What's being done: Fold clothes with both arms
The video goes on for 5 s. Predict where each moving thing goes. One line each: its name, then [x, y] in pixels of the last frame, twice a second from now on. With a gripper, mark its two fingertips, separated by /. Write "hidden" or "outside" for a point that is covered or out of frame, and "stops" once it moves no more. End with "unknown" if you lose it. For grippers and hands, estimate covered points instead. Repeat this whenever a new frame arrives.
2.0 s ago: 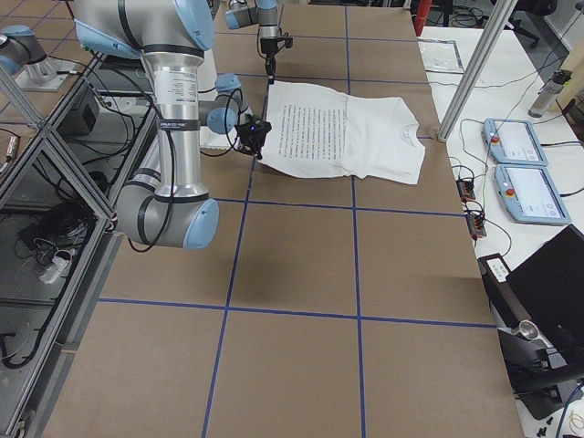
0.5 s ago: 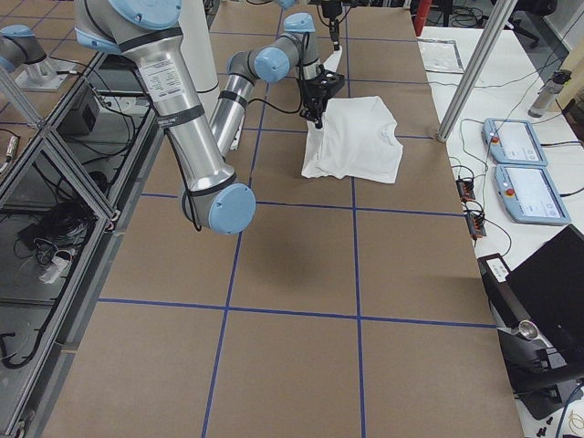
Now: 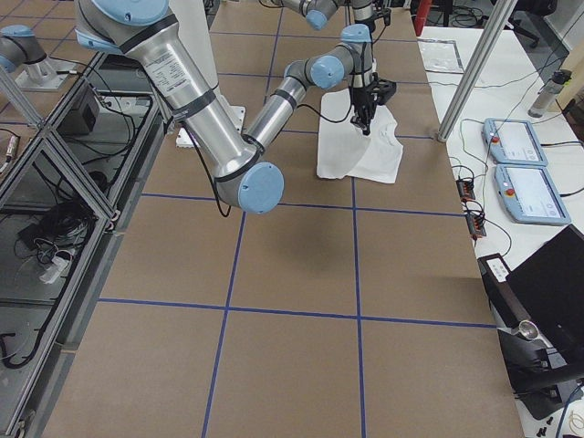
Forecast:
white T-shirt: [356, 137] [357, 138] [359, 138] [360, 139] [360, 139] [360, 139] [360, 139] [361, 134] [364, 123] [368, 112] [370, 108]
robot's left gripper: [371, 63]/[371, 63] [383, 77]/[383, 78] [382, 83]/[382, 83] [375, 78]/[372, 86] [351, 81]/[348, 89] [335, 93]/[333, 101] [332, 97]/[331, 103] [331, 98]/[331, 98] [348, 76]/[348, 77] [373, 69]/[373, 70] [387, 62]/[385, 67]
robot's right gripper: [367, 135]/[367, 135] [390, 148]/[390, 148] [392, 160]/[392, 160] [397, 154]/[393, 164] [398, 153]/[394, 168] [398, 154]/[394, 170] [399, 153]/[395, 169] [399, 152]/[395, 168] [398, 152]/[394, 168] [392, 147]/[388, 163] [377, 134]/[371, 150]

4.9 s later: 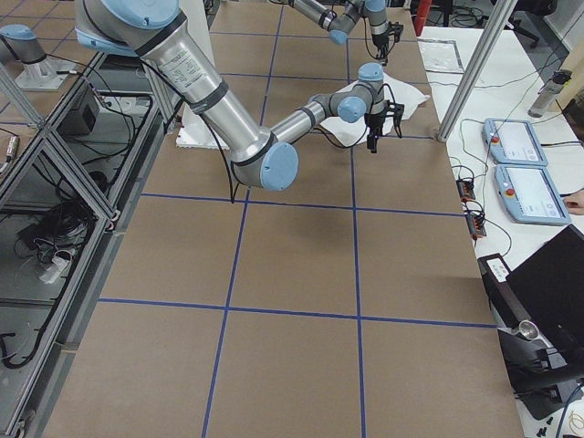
white T-shirt: [370, 108] [370, 108] [370, 108] [370, 108] [370, 108] [370, 108] [370, 108] [370, 108] [370, 108] [359, 117] [349, 125]
robot's right gripper: [379, 136]/[373, 152] [368, 125]/[361, 139] [364, 129]/[361, 138] [364, 134]/[362, 143] [362, 137]/[361, 145] [360, 138]/[359, 145] [359, 140]/[359, 145] [359, 142]/[359, 142] [363, 141]/[363, 141] [346, 144]/[346, 145] [303, 139]/[303, 139]

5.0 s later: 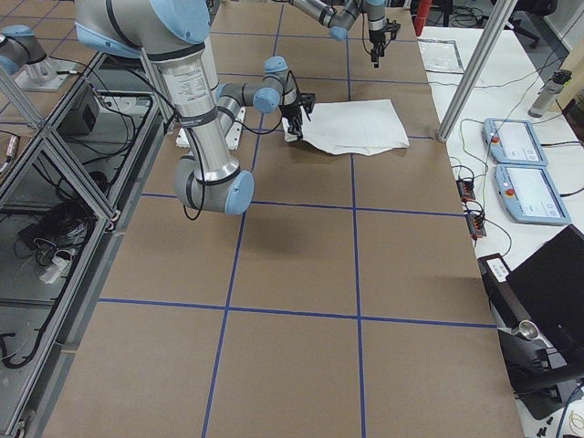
robot's right gripper: [301, 139]/[301, 139] [295, 132]/[293, 137] [299, 124]/[299, 136] [294, 129]/[298, 140] [288, 134]/[293, 144] [288, 139]/[291, 142] [291, 138]/[292, 138] [285, 148]/[286, 149] [278, 149]/[281, 156] [307, 135]/[312, 148] [329, 125]/[333, 137]

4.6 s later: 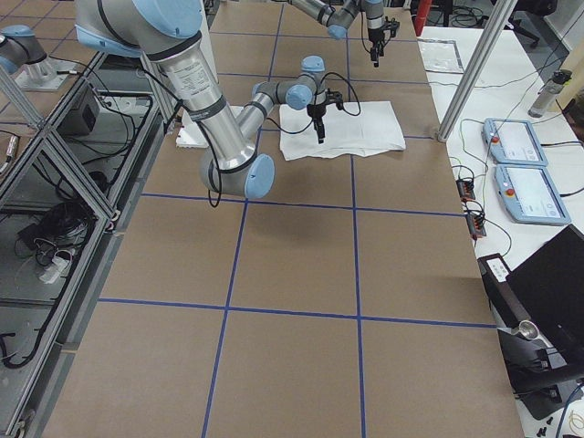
robot's left gripper: [382, 57]/[377, 67] [382, 57]/[376, 68] [381, 58]/[376, 68] [381, 58]/[376, 68] [381, 58]/[376, 68] [381, 58]/[376, 68] [381, 58]/[376, 68] [373, 61]/[369, 71] [341, 74]/[338, 81] [309, 93]/[308, 97] [294, 102]/[293, 106]
robot's right gripper: [317, 130]/[321, 143] [330, 127]/[334, 138] [329, 134]/[333, 140] [328, 136]/[331, 140] [327, 140]/[327, 140] [325, 150]/[325, 150] [325, 145]/[328, 153] [321, 132]/[324, 147] [306, 126]/[302, 144] [298, 128]/[293, 146] [298, 127]/[292, 145]

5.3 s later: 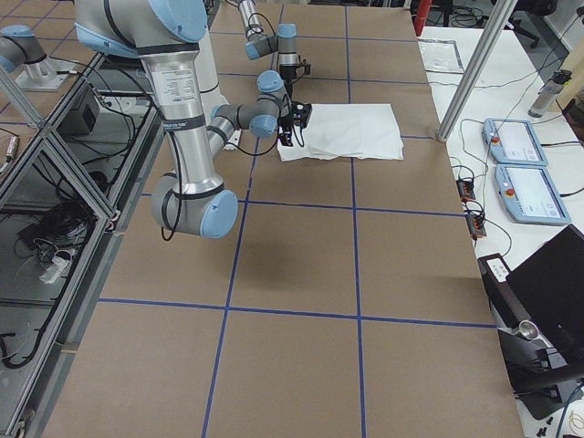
white T-shirt: [339, 131] [339, 131] [339, 131] [339, 131] [339, 131] [339, 131] [339, 131] [339, 131] [337, 129] [318, 125] [315, 125]
robot's left gripper: [290, 104]/[289, 109] [289, 108]/[288, 111] [287, 110]/[287, 110] [287, 109]/[287, 109] [287, 109]/[287, 109] [287, 108]/[287, 108] [287, 108]/[287, 108] [286, 108]/[286, 108] [284, 104]/[284, 104] [269, 80]/[269, 80] [280, 79]/[280, 79]
robot's right gripper: [298, 127]/[292, 146] [298, 127]/[291, 146] [294, 131]/[286, 149] [288, 135]/[274, 149] [287, 137]/[271, 149] [291, 138]/[275, 150] [292, 141]/[277, 152] [289, 143]/[282, 148] [286, 138]/[285, 139] [274, 113]/[272, 114] [283, 113]/[282, 113]

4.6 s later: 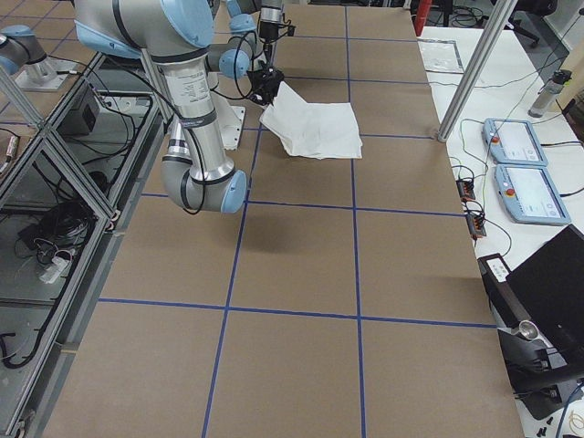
white T-shirt: [312, 124] [317, 125] [321, 126] [325, 127] stops
robot's left gripper: [267, 76]/[267, 76] [289, 82]/[289, 82] [320, 92]/[320, 92] [335, 92]/[335, 92] [344, 94]/[343, 96] [346, 87]/[344, 96] [339, 94]/[335, 103] [331, 104]/[326, 114] [352, 103]/[350, 115] [382, 80]/[381, 92] [390, 65]/[386, 76]
robot's right gripper: [272, 110]/[271, 111] [290, 115]/[289, 116] [315, 125]/[314, 126] [330, 125]/[329, 126] [343, 125]/[338, 131] [354, 120]/[345, 133] [351, 121]/[344, 134] [352, 122]/[348, 136] [352, 122]/[348, 137] [348, 123]/[342, 137] [343, 130]/[334, 141]

